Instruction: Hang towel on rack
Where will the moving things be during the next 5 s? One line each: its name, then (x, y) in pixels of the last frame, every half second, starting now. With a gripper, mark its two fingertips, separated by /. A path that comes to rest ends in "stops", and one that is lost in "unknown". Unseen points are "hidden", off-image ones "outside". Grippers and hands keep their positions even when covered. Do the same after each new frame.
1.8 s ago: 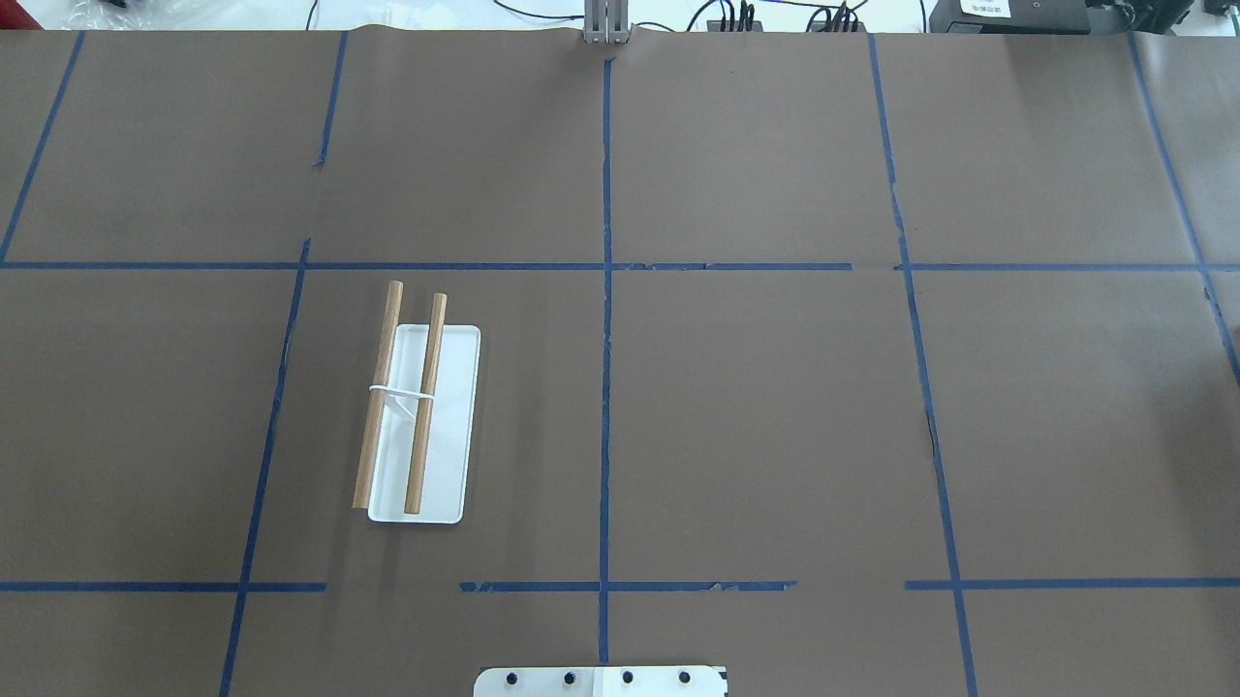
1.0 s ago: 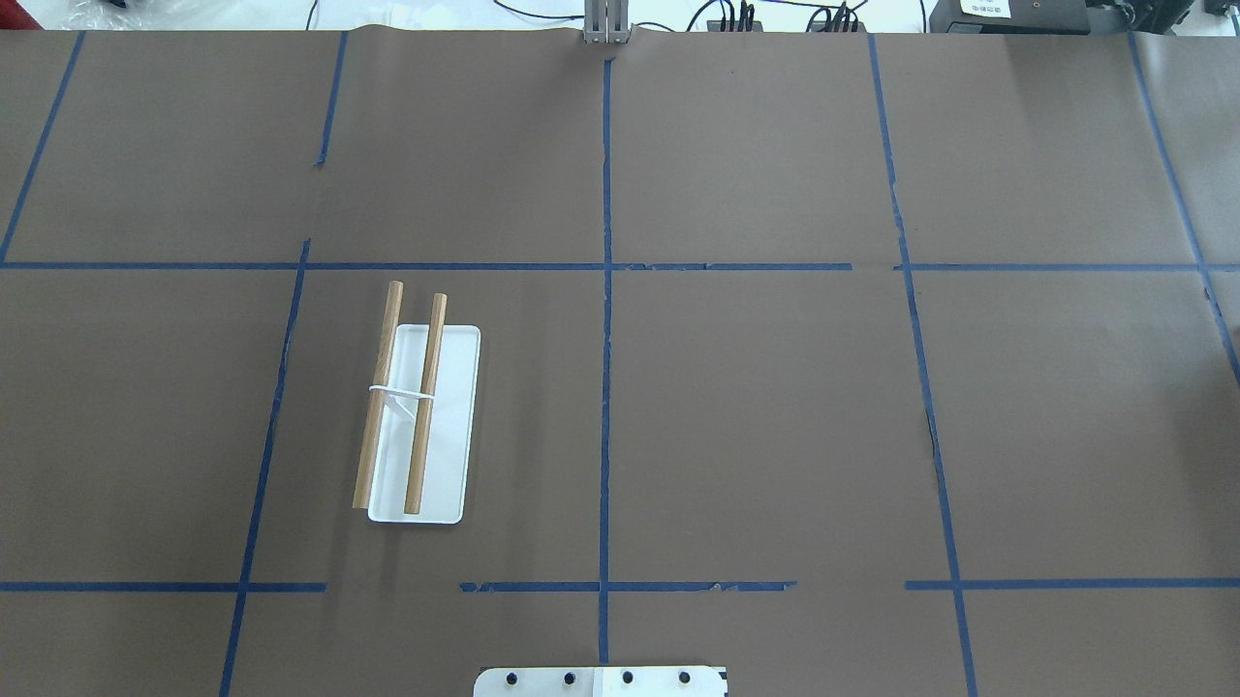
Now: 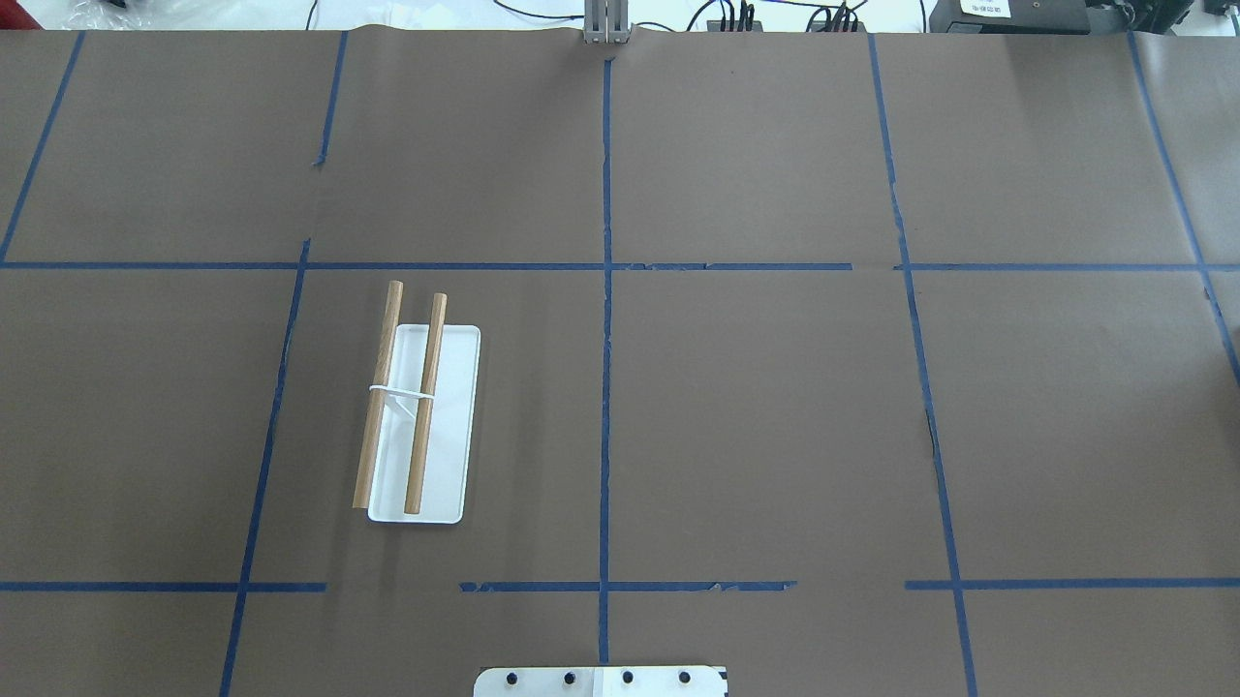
purple towel: hidden (1234, 302) (1169, 244) (1074, 183) (901, 147) (743, 210) (605, 271) (558, 285) (550, 288) (545, 293) (538, 298)
robot's left gripper: outside outside outside outside outside (110, 163)/(179, 154) (316, 212)/(386, 166) (447, 263)/(503, 211) (490, 277)/(538, 228) (513, 266)/(537, 241) (516, 264)/(536, 243)
robot's right gripper: outside outside outside (1129, 163)/(1131, 159) (933, 135)/(936, 131) (750, 200)/(754, 196) (633, 274)/(637, 270) (589, 290)/(593, 285) (585, 293)/(590, 288) (581, 297)/(585, 293) (575, 303)/(579, 298)

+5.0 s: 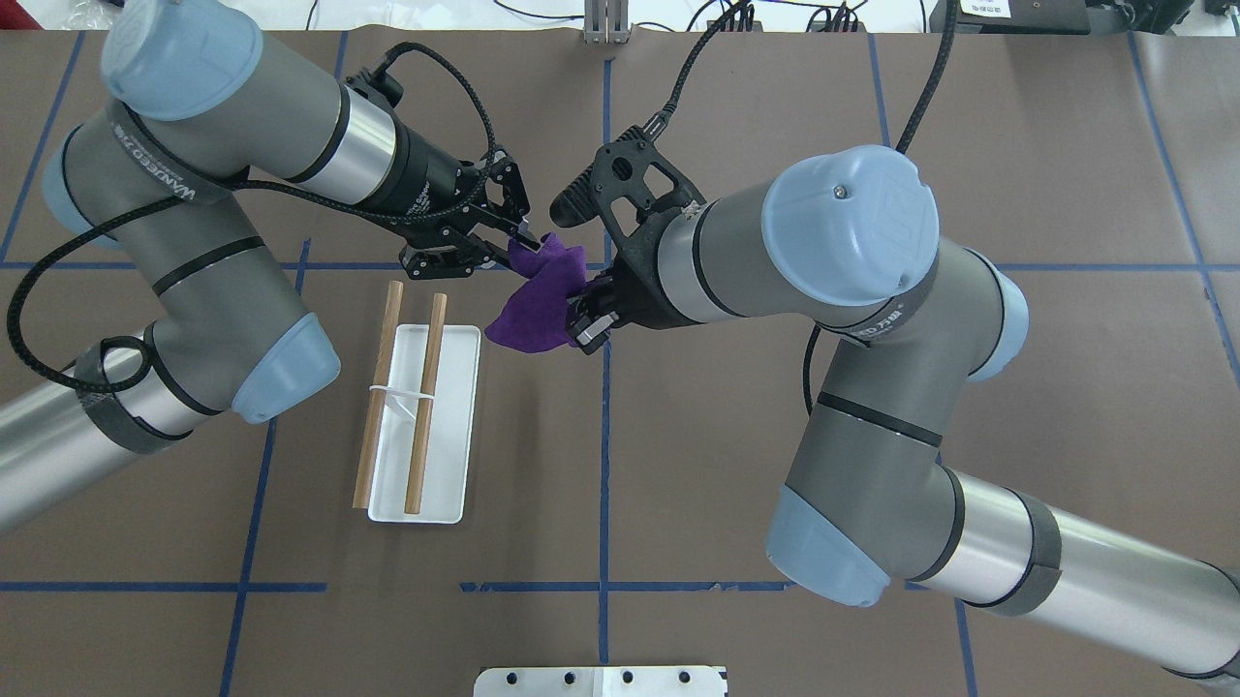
purple towel: (539, 298) (528, 302) (521, 302) (493, 314) (448, 357) (409, 364) (397, 360) (409, 358) stops
robot's left gripper: (515, 264)/(536, 243) (525, 255)/(526, 253) (524, 255)/(526, 253) (494, 266)/(495, 265) (412, 314)/(414, 313) (330, 337)/(331, 337) (286, 326)/(287, 325) (268, 329)/(305, 313) (193, 308)/(263, 297) outside/(71, 267) outside
robot's right gripper: (575, 303)/(579, 298) (577, 306)/(582, 301) (593, 335)/(625, 303) (709, 305)/(771, 262) (838, 282)/(899, 241) (920, 273)/(976, 227) (932, 271)/(987, 225) (940, 267)/(996, 222) (1055, 253)/(1114, 212) outside outside

